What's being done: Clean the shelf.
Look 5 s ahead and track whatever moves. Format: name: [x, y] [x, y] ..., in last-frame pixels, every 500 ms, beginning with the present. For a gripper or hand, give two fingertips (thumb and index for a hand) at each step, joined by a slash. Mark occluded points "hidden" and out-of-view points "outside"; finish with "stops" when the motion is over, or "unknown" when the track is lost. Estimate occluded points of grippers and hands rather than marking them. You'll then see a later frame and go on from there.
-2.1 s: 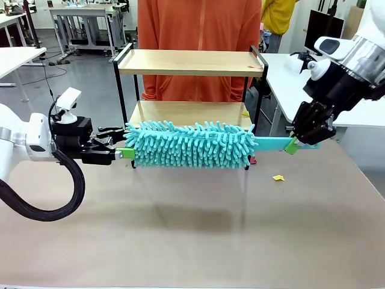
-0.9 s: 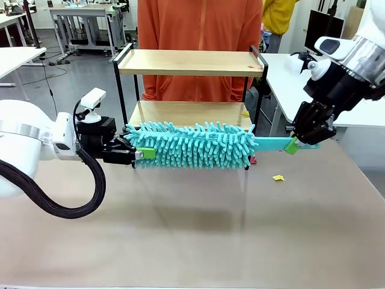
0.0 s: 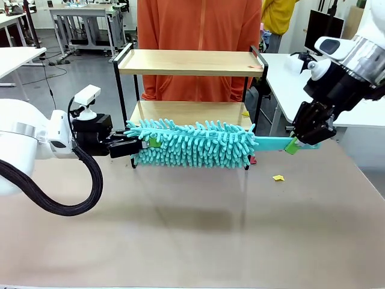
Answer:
turquoise microfiber duster: [214, 144] [214, 143] [215, 144] [216, 146] [216, 146] [216, 146] [213, 140] [179, 76] [106, 25] [48, 21] [42, 43]
robot's left gripper: [162, 142]/[164, 139] [162, 142]/[163, 139] [162, 142]/[164, 139] [163, 143]/[164, 139] [163, 143]/[164, 139] [163, 143]/[164, 140] [163, 143]/[164, 140] [123, 77]/[124, 74] [50, 12]/[50, 11] [1, 25]/outside [11, 44]/[5, 44]
robot's right gripper: [287, 150]/[288, 152] [286, 146]/[290, 155] [289, 132]/[295, 146] [324, 83]/[331, 91] [355, 70]/[365, 70] [356, 74]/[367, 73] stops

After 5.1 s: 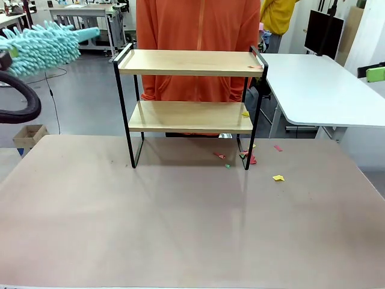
turquoise microfiber duster: [43, 48] [57, 81] [58, 82] [58, 83] [58, 83] [60, 82] [60, 83] [62, 83] [64, 84] [60, 85] [54, 88]
person's hand: outside outside outside outside [132, 120]/[129, 126] [87, 64]/[98, 79] [86, 65]/[98, 79] [88, 65]/[100, 79] [90, 66]/[101, 79] [87, 69]/[96, 81] [81, 74]/[87, 82]
robot's left gripper: [17, 51]/[11, 50] [40, 80]/[35, 79] [43, 83]/[38, 83] [43, 83]/[38, 83] [42, 83]/[37, 83] [43, 83]/[37, 83] [47, 84]/[34, 83] [35, 61]/[19, 67] outside outside outside

